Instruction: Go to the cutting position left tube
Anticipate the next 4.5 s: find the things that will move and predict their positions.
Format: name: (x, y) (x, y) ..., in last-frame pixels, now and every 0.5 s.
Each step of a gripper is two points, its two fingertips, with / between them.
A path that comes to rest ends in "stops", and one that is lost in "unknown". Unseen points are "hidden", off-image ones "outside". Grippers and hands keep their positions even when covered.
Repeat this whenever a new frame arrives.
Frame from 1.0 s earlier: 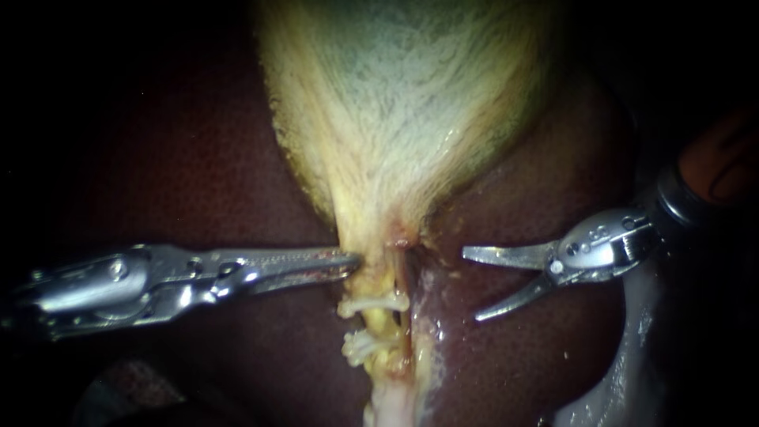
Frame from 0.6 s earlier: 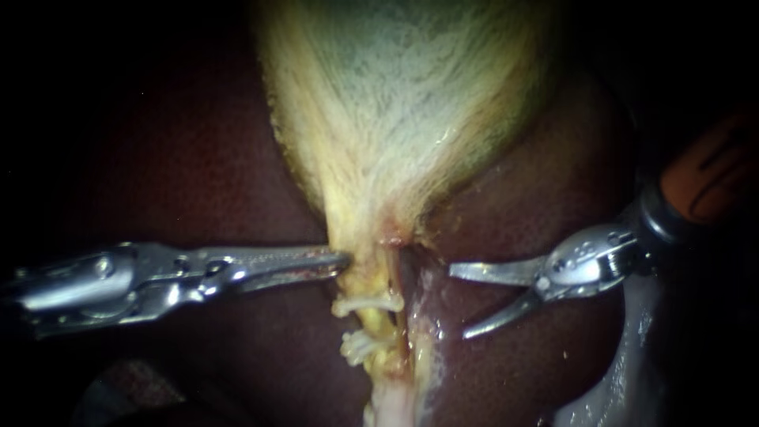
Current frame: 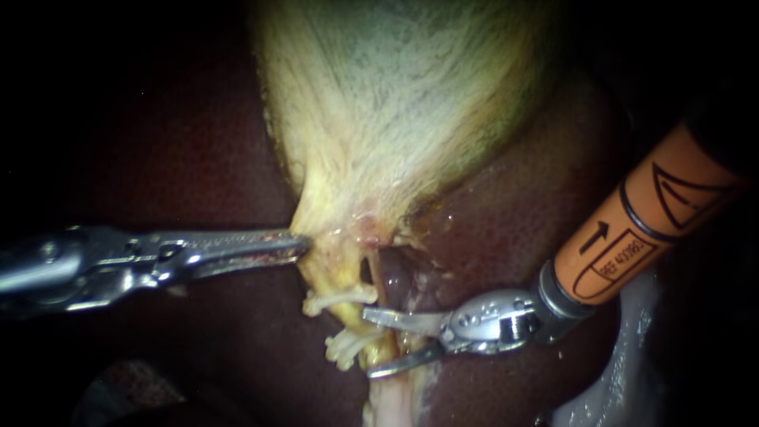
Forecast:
left gripper: (311, 242)/(306, 251) (314, 251)/(310, 261) (319, 257)/(314, 267) (320, 257)/(316, 267) (321, 257)/(317, 267) (321, 255)/(316, 265) (320, 254)/(316, 263) stops
right gripper: (364, 313)/(369, 374) (355, 298)/(366, 361) (332, 310)/(330, 369) (313, 316)/(317, 373) (299, 322)/(310, 377) (308, 328)/(321, 383) (311, 332)/(327, 387) (299, 330)/(317, 386) (309, 338)/(329, 395) (299, 336)/(323, 393)

